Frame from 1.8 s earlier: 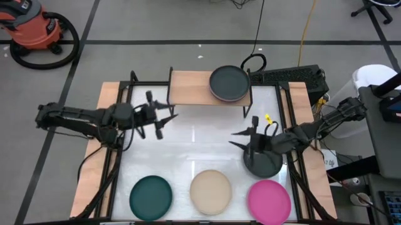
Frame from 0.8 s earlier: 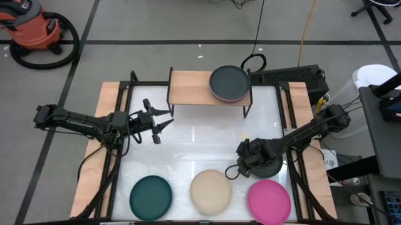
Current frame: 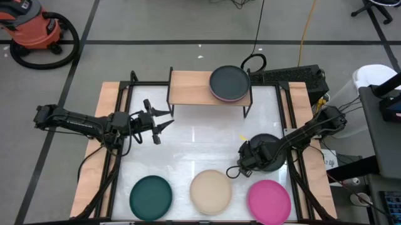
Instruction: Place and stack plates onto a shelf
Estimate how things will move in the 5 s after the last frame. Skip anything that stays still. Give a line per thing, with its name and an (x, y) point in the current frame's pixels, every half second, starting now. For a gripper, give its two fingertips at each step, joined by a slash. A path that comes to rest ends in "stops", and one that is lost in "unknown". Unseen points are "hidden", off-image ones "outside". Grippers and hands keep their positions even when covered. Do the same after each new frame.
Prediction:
dark gray plate: (266, 153) (258, 145) (241, 141) (215, 117) (198, 91) (185, 81) (185, 85) (189, 86) stops
robot's left gripper: (172, 112)/(175, 120) (173, 113)/(175, 120) (173, 113)/(175, 121) (173, 113)/(175, 121) (158, 103)/(161, 110) (149, 103)/(152, 110) (152, 104)/(155, 111) (152, 104)/(156, 111) (170, 129)/(170, 137) (184, 177)/(180, 183) (193, 193)/(187, 196)
robot's right gripper: (248, 160)/(251, 157) (251, 159)/(251, 159) (240, 154)/(240, 154) (221, 137)/(221, 137) (198, 106)/(198, 106) (187, 100)/(187, 100) (186, 102)/(186, 102) (187, 104)/(188, 100) (190, 110)/(191, 102) (207, 124)/(208, 115) (212, 121)/(214, 112)

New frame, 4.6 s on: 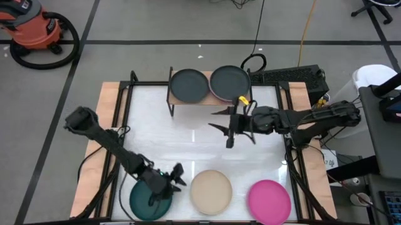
beige plate: (211, 192) (211, 192) (214, 182) (213, 163) (200, 111) (191, 78) (190, 82) stops
robot's left gripper: (186, 185)/(182, 190) (193, 195)/(187, 197) (198, 186)/(192, 189) (199, 175)/(198, 175) (185, 120)/(185, 120) (181, 93)/(181, 93) (182, 91)/(181, 95) (177, 85)/(177, 95) (151, 86)/(153, 99) (154, 98)/(154, 112) (147, 104)/(146, 117)
robot's right gripper: (209, 123)/(210, 114) (213, 121)/(215, 112) (214, 120)/(216, 112) (214, 120)/(216, 111) (222, 120)/(224, 110) (222, 120)/(223, 111) (221, 121)/(223, 112) (221, 123)/(222, 115) (235, 148)/(234, 141) (252, 173)/(251, 168) (258, 181)/(258, 177)

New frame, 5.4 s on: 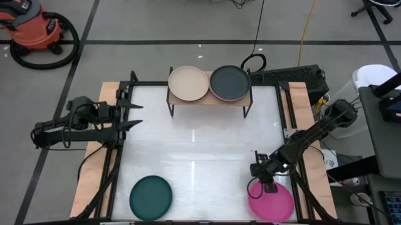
pink plate: (271, 202) (271, 203) (270, 202) (255, 190) (231, 172) (207, 120) (189, 79) (189, 82) stops
robot's left gripper: (144, 108)/(144, 120) (144, 108)/(144, 120) (145, 109)/(144, 121) (145, 109)/(144, 121) (145, 108)/(144, 120) (145, 107)/(145, 119) (147, 109)/(147, 121) (147, 109)/(147, 121) (160, 127)/(157, 138) (170, 151)/(166, 160) (166, 165)/(161, 174)
robot's right gripper: (259, 182)/(258, 179) (258, 185)/(257, 181) (259, 183)/(259, 180) (261, 179)/(261, 179) (236, 155)/(236, 155) (223, 85)/(223, 85) (205, 69)/(205, 69) (203, 70)/(207, 68) (206, 67)/(209, 60) (201, 92)/(203, 83) (201, 105)/(203, 96)

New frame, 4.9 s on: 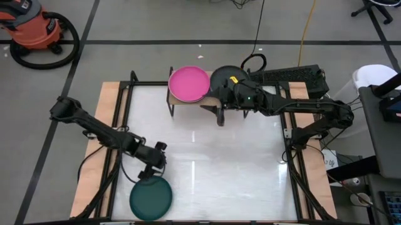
dark green plate: (151, 198) (150, 200) (150, 202) (149, 201) (148, 199) (155, 182) (182, 121) (192, 85) (189, 78) (190, 87) (189, 90)
robot's left gripper: (166, 164)/(161, 172) (163, 169)/(159, 178) (164, 170)/(160, 179) (161, 173)/(157, 182) (159, 179)/(158, 180) (164, 164)/(164, 164) (175, 103)/(175, 103) (183, 69)/(183, 69) (174, 64)/(175, 64) (179, 70)/(181, 74) (172, 60)/(176, 66)
robot's right gripper: (200, 105)/(202, 96) (202, 108)/(204, 100) (201, 113)/(203, 104) (201, 115)/(203, 107) (201, 115)/(203, 107) (201, 116)/(203, 107) (202, 115)/(203, 107) (206, 111)/(208, 102) (209, 114)/(210, 104) stops

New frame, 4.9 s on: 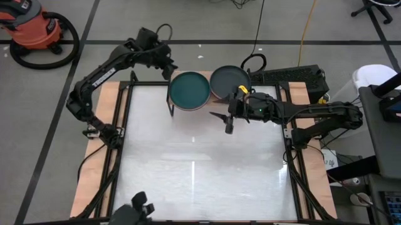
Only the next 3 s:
robot's left gripper: (174, 63)/(177, 69) (161, 60)/(163, 69) (143, 82)/(145, 92) (137, 101)/(138, 109) (145, 105)/(146, 113) (152, 107)/(153, 115) (152, 108)/(152, 109)
robot's right gripper: (210, 112)/(212, 102) (225, 107)/(227, 97) (247, 115)/(249, 106) (253, 118)/(254, 110) (250, 123)/(251, 115) (247, 123)/(249, 115) (248, 118)/(248, 118)

